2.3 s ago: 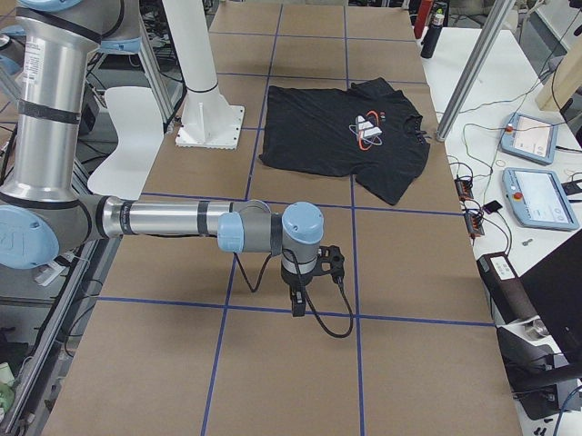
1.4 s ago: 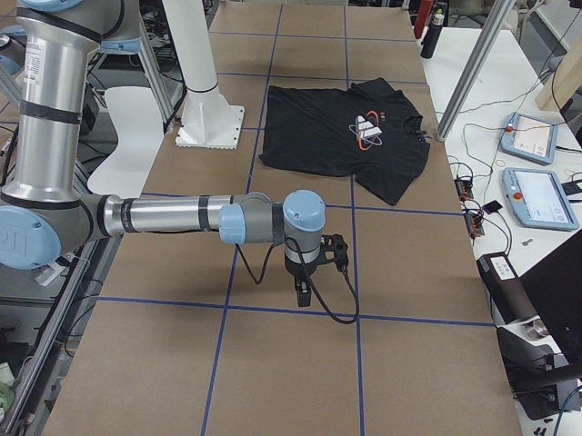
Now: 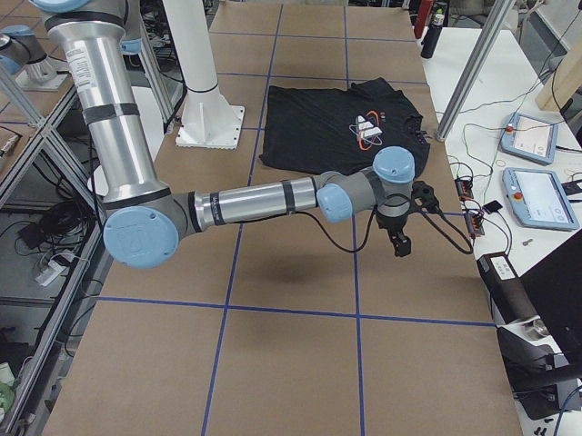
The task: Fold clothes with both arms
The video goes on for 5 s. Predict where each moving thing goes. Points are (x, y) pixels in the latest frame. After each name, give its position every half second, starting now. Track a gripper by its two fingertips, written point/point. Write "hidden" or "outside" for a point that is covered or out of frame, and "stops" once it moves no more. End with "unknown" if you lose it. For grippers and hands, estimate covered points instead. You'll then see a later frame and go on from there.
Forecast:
robot's left gripper: outside (376, 5)/(366, 13) (375, 7)/(365, 14) stops
robot's right gripper: (382, 229)/(397, 254) (391, 182)/(401, 204) (393, 178)/(399, 198) (394, 185)/(398, 203) (392, 193)/(395, 208) (392, 198)/(394, 208) (392, 200)/(393, 202) (396, 184)/(396, 185) (396, 148)/(396, 148) (393, 139)/(393, 139) (388, 134)/(388, 134)

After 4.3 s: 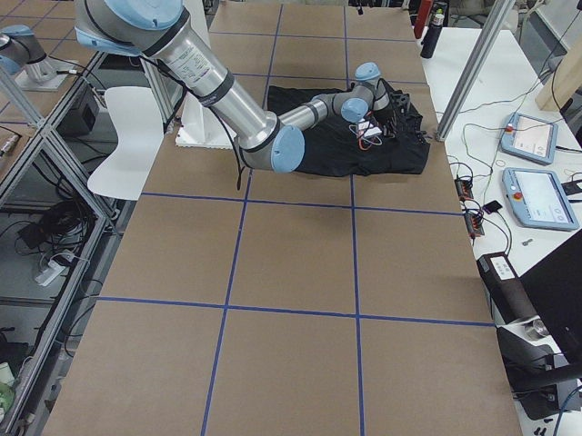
robot's left gripper: (372, 10)/(361, 17) (372, 10)/(361, 17) (371, 10)/(361, 17) (378, 14)/(370, 22) (382, 39)/(378, 47) (383, 61)/(383, 69) (384, 70)/(385, 78) (385, 76)/(386, 82) stops
robot's right gripper: (395, 140)/(394, 141) (391, 135)/(391, 135) (387, 134)/(387, 136) (390, 123)/(388, 136) (385, 137)/(387, 154) (383, 172)/(388, 193) (373, 198)/(380, 222) stops

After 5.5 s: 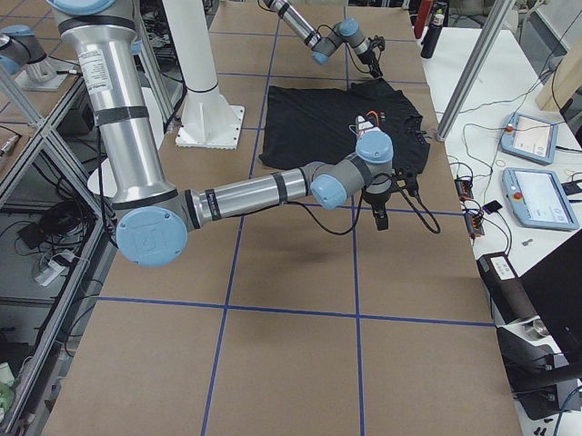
robot's left gripper: (381, 78)/(381, 83) (381, 80)/(381, 82) (380, 79)/(380, 79) (383, 75)/(383, 75) (387, 80)/(387, 81) (382, 97)/(382, 98) (381, 100)/(382, 100) (376, 83)/(377, 93) (346, 57)/(341, 64) (320, 59)/(314, 65) (294, 75)/(290, 81)
robot's right gripper: (373, 202)/(380, 227) (373, 203)/(380, 227) (374, 202)/(381, 227) (375, 201)/(382, 225) (375, 200)/(382, 225) (375, 200)/(382, 225) (376, 198)/(383, 223) (377, 185)/(383, 210) (356, 162)/(357, 186) (311, 148)/(308, 170) (280, 146)/(276, 166)

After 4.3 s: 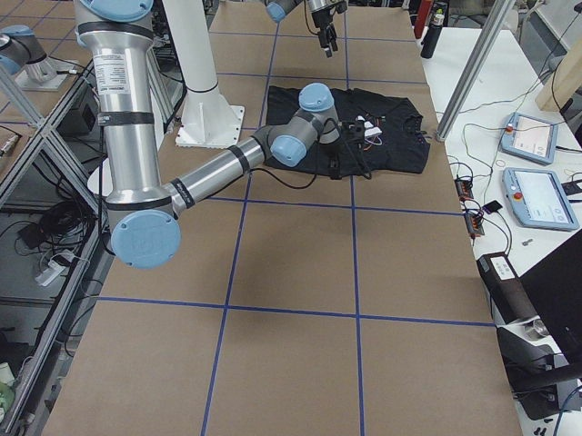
robot's left gripper: (332, 54)/(327, 59) (303, 70)/(299, 76) (288, 77)/(284, 84) (275, 82)/(271, 89) (272, 84)/(268, 92) (272, 87)/(269, 94) (272, 88)/(269, 95) (271, 92)/(270, 95) stops
robot's right gripper: (334, 153)/(333, 176) (290, 146)/(286, 167) (274, 144)/(270, 164) (275, 150)/(272, 169) (276, 150)/(272, 169) (276, 150)/(273, 169) (276, 150)/(272, 169) (276, 149)/(273, 169) (279, 145)/(276, 164) (271, 143)/(266, 160) (264, 148)/(259, 163)

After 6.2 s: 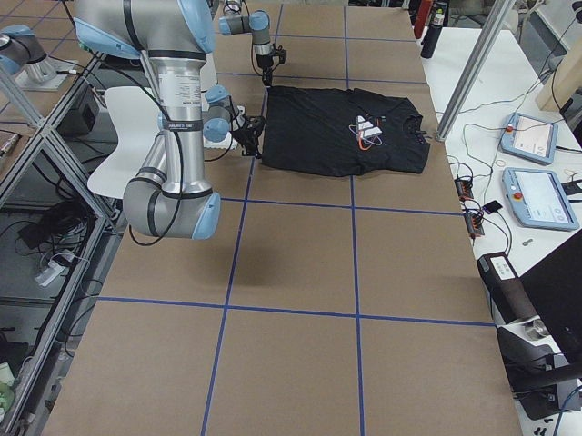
black printed T-shirt: (342, 132) (339, 130) (336, 128) (326, 127) (313, 125) (317, 126) (328, 128) (334, 127) (338, 128) (342, 128) (343, 129)
robot's left gripper: (270, 94)/(270, 94) (270, 91)/(270, 91) (268, 75)/(268, 75) (260, 57)/(260, 58) (250, 44)/(250, 44) (293, 53)/(293, 53) (331, 48)/(331, 48) (351, 60)/(351, 60) (364, 77)/(364, 77) (372, 84)/(372, 84) (377, 83)/(377, 85)
robot's right gripper: (259, 158)/(259, 159) (267, 151)/(267, 151) (277, 133)/(277, 134) (244, 119)/(244, 119) (240, 104)/(240, 104) (291, 108)/(291, 108) (326, 120)/(326, 120) (353, 130)/(353, 130) (375, 133)/(375, 133) (387, 143)/(386, 143) (394, 144)/(393, 148)

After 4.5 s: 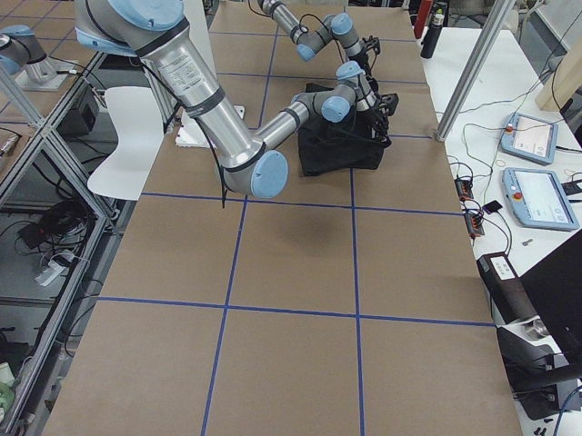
black printed T-shirt: (342, 128) (343, 129) (345, 129) (346, 130) (346, 130) (346, 129) (346, 128) (351, 124) (366, 116) (374, 114) (373, 115)
robot's left gripper: (372, 85)/(372, 85) (378, 82)/(378, 85) (365, 64)/(362, 73) (341, 72)/(337, 79) (320, 86)/(315, 92) (315, 91)/(312, 95) (314, 91)/(314, 91) (346, 77)/(346, 77) (390, 72)/(389, 73) (405, 69)/(404, 73) (392, 54)/(387, 64)
robot's right gripper: (387, 143)/(387, 144) (395, 143)/(394, 147) (391, 129)/(389, 145) (375, 133)/(373, 150) (372, 133)/(371, 150) (372, 133)/(371, 150) (367, 132)/(366, 149) (362, 129)/(361, 146) (359, 125)/(358, 142) (356, 122)/(354, 139) (365, 114)/(362, 131)

